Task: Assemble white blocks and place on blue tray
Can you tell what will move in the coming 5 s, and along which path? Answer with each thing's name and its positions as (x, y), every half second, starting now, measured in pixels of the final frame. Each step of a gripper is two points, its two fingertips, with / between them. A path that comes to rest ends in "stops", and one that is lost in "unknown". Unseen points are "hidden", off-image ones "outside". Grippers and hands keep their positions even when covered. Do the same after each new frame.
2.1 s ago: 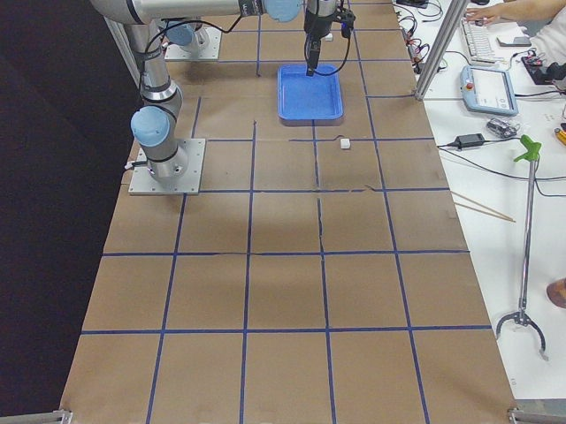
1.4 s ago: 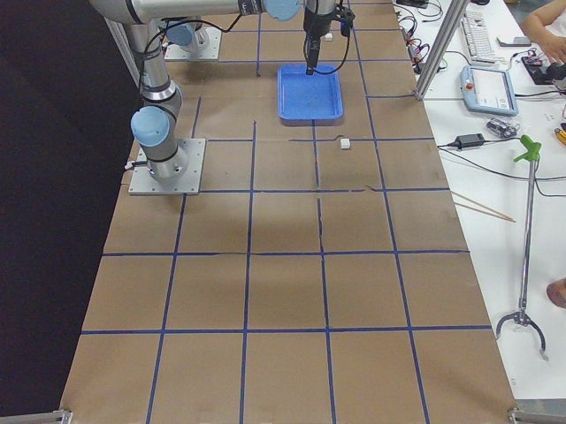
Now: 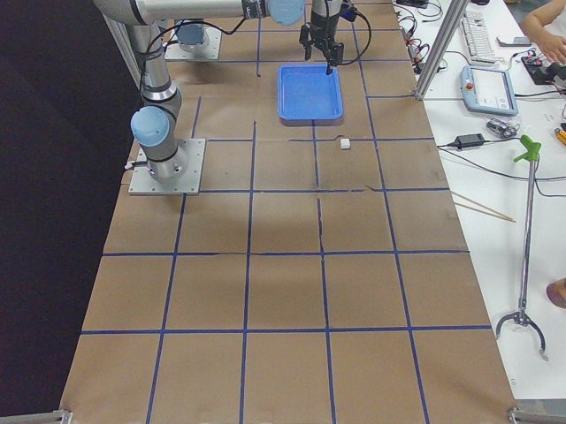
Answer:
white block: hidden hidden hidden hidden hidden (329, 43) (323, 63) (320, 72) (317, 77) (313, 84) (309, 90)
robot's left gripper: outside/(326, 3) (332, 18)/(334, 27) (328, 31)/(330, 40) (328, 35)/(329, 43) (329, 37)/(329, 41) (330, 43)/(330, 47) (324, 63)/(324, 67) (314, 77)/(312, 82) (316, 79)/(310, 82) (320, 85)/(312, 86) (313, 93)/(305, 93)
robot's right gripper: (309, 61)/(328, 75) (320, 74)/(347, 77) (333, 92)/(359, 91) (340, 111)/(365, 111) (343, 127)/(366, 126) (339, 137)/(360, 136) (334, 143)/(356, 141) (335, 144)/(355, 142) (340, 143)/(351, 142) (343, 143)/(351, 142) (348, 137)/(356, 136)

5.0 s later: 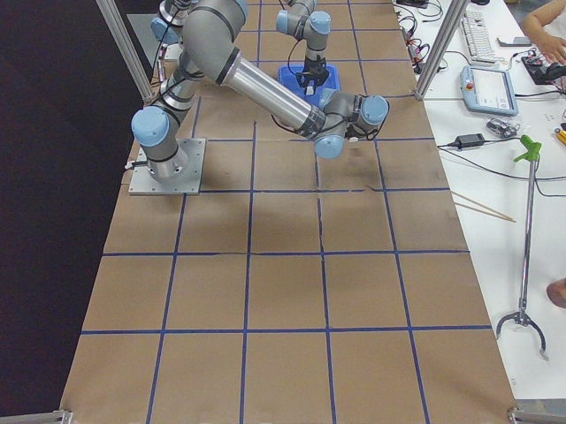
white block: (353, 138) (344, 129) (335, 120) (327, 112) (323, 102) (318, 92) (316, 93) (313, 95) stops
robot's left gripper: (313, 93)/(305, 93) (314, 93)/(301, 94) (322, 78)/(302, 81) (314, 42)/(294, 45) (307, 21)/(292, 30) outside/(299, 6) outside outside stops
robot's right gripper: (348, 137)/(356, 136) (344, 126)/(353, 126) (329, 117)/(338, 118) (322, 109)/(331, 110) (321, 93)/(329, 94) (314, 90)/(322, 90) (311, 96)/(319, 96) (309, 96)/(317, 96) stops

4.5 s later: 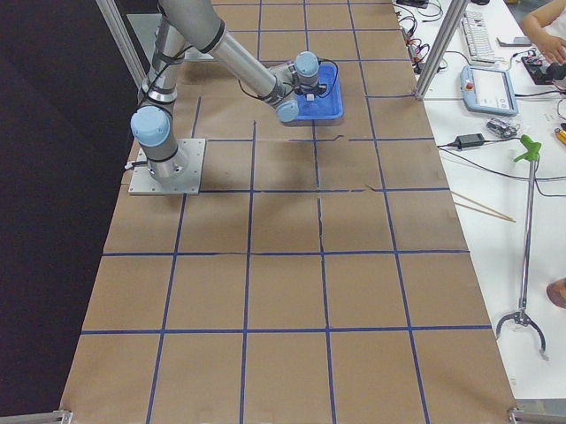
robot's right gripper: (306, 96)/(313, 96) (305, 95)/(313, 95) (305, 95)/(312, 95) (304, 95)/(312, 95) (303, 96)/(311, 96) (303, 95)/(311, 95) (303, 95)/(310, 95) (302, 95)/(311, 95) (301, 95)/(312, 95) (299, 89)/(319, 90) (304, 78)/(324, 83)

